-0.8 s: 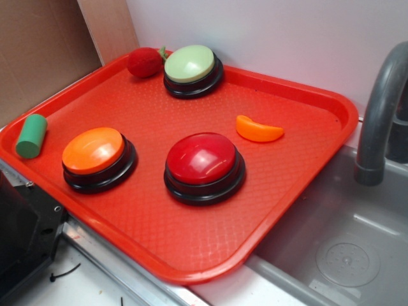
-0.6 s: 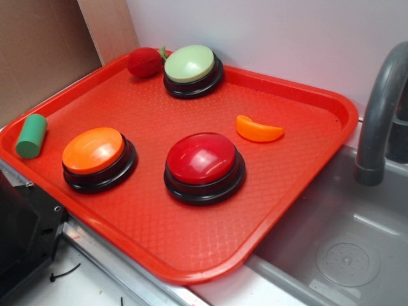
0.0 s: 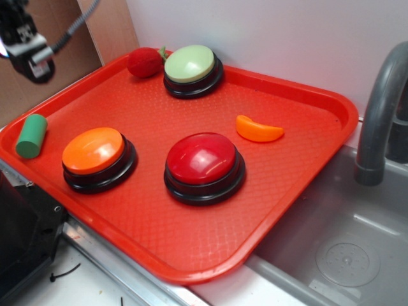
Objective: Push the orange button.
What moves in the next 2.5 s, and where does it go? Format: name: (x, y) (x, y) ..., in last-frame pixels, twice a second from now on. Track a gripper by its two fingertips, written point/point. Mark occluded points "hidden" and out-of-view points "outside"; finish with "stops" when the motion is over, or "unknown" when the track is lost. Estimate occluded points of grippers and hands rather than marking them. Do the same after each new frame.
robot's right gripper: (4, 48)/(33, 65) (58, 98)/(76, 123) (93, 124)/(109, 153) (89, 123)/(107, 151) (70, 104)/(88, 128) (61, 88)/(80, 112)

